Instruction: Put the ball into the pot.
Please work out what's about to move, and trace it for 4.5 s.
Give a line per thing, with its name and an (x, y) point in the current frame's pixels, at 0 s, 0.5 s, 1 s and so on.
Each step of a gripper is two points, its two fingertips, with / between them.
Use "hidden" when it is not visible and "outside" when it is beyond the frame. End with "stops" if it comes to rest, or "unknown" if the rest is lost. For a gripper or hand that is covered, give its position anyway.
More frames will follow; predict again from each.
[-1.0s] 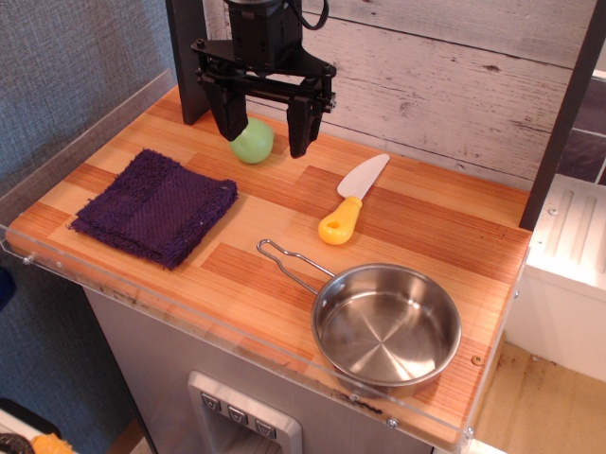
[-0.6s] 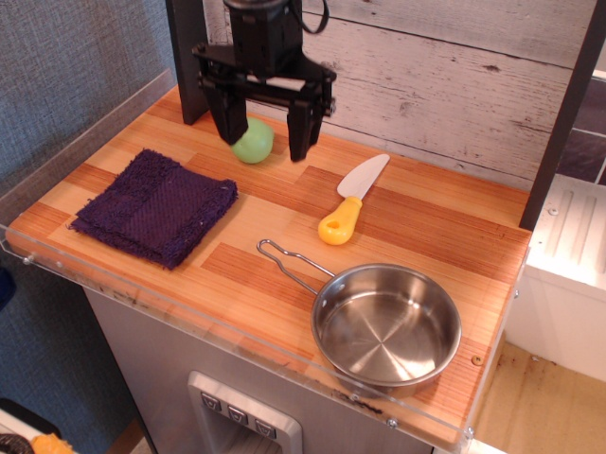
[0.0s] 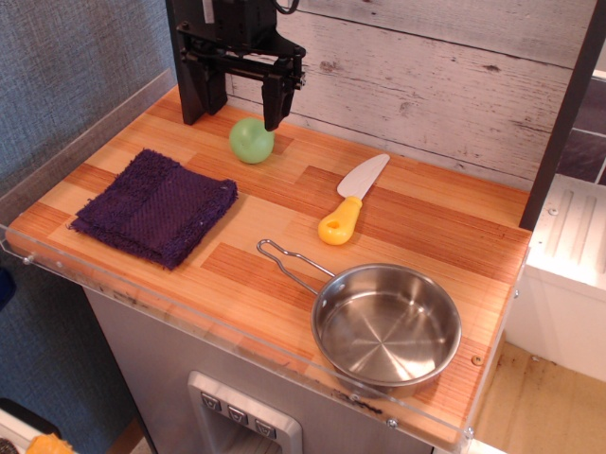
green pear-shaped ball: (252, 141) (252, 141) (261, 141) (261, 138) (262, 114) (339, 172) (364, 261) (374, 322) (419, 336) (399, 346)
black robot gripper: (212, 113)/(271, 130) (226, 112)/(282, 129) (235, 129)/(288, 147) (233, 138)/(282, 153) (235, 116)/(286, 129) (305, 169)/(363, 195) (329, 251)/(386, 295) (324, 238)/(390, 283) (278, 151)/(348, 176) (258, 140)/(323, 161)

